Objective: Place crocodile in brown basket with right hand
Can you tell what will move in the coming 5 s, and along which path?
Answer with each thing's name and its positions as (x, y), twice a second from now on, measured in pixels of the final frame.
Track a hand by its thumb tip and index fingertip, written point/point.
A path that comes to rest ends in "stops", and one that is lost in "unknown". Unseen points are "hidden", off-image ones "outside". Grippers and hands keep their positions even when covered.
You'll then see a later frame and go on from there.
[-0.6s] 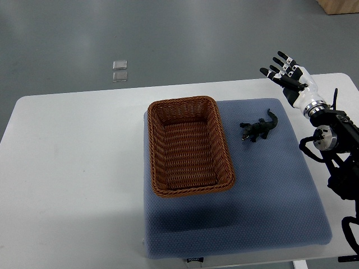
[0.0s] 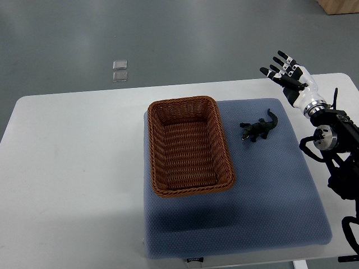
right white-and-black robot hand: (275, 78)/(261, 69) (275, 78)/(261, 69) (274, 77)/(260, 69) (272, 79)/(258, 72) (271, 81)/(256, 75) (269, 97)/(253, 83) (268, 117)/(248, 93) (267, 133)/(245, 103) (266, 138)/(245, 111) (266, 140)/(245, 117) (264, 139)/(246, 121)

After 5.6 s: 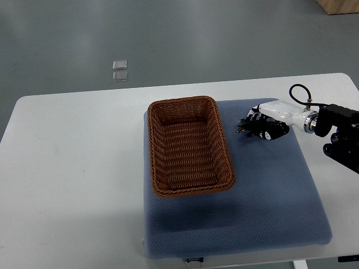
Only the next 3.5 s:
dark toy crocodile: (256, 125) (250, 98) (204, 99) (183, 127) (186, 143) stops
right white-and-black robot hand: (262, 135)/(247, 120) (255, 109)/(242, 93) (212, 111)/(195, 92) (193, 134)/(172, 113) (206, 132)/(176, 101) (234, 109)/(210, 89) (263, 87)/(245, 76) (280, 73)/(266, 68)

